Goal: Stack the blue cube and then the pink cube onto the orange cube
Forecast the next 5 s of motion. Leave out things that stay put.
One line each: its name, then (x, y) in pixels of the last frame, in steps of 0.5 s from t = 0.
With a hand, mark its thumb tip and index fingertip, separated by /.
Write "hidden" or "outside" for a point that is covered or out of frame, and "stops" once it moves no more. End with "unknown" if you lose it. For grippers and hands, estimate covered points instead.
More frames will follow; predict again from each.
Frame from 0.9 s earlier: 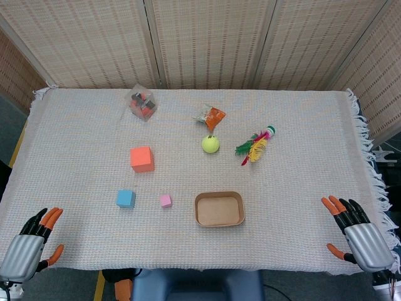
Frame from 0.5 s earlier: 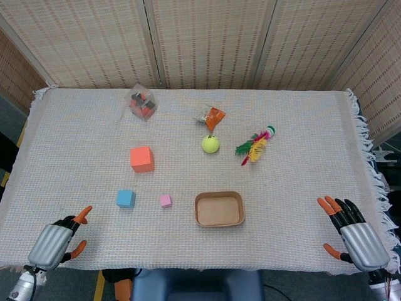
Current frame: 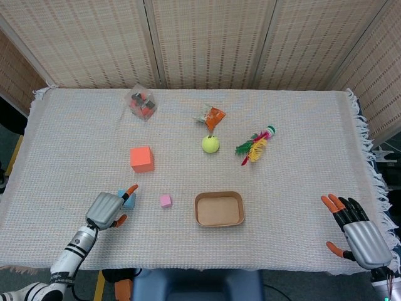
blue cube: (126, 199) (127, 199) (126, 199) (128, 192) (134, 169) (139, 160) (141, 154) stops
left robot hand: (125, 216)/(137, 186) (130, 209)/(138, 188) (123, 206)/(129, 189) (127, 200)/(131, 181) (133, 177)/(135, 158) (139, 168)/(142, 148) (142, 162)/(146, 142) (142, 162)/(144, 142) (145, 163)/(149, 136) (139, 193)/(146, 165) (145, 221)/(153, 191)
right robot hand: (327, 243)/(322, 197) (330, 241)/(325, 195) (328, 242)/(323, 196) (328, 242)/(323, 196) (328, 241)/(323, 196) (332, 240)/(329, 193) (335, 239)/(333, 191) (334, 238)/(332, 191) (333, 238)/(332, 191) (332, 242)/(331, 195) (329, 249)/(324, 202)

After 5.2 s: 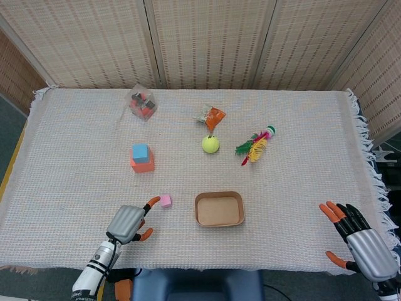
pink cube: (165, 201) (165, 201) (165, 201) (161, 198) (153, 185) (144, 160) (142, 150) (140, 148) stops
left robot hand: (152, 230)/(159, 198) (166, 216)/(172, 190) (164, 209)/(168, 190) (160, 205)/(163, 189) (152, 193)/(155, 176) (143, 168)/(146, 150) (142, 158)/(145, 140) (139, 156)/(143, 139) (137, 157)/(141, 137) (134, 167)/(141, 139) (118, 203)/(124, 170)
right robot hand: (327, 252)/(320, 205) (331, 252)/(326, 204) (334, 251)/(330, 203) (333, 250)/(329, 202) (333, 249)/(329, 201) (334, 245)/(331, 197) (336, 241)/(334, 194) (336, 241)/(335, 193) (336, 241)/(335, 193) (337, 241)/(336, 194) (337, 244)/(336, 196)

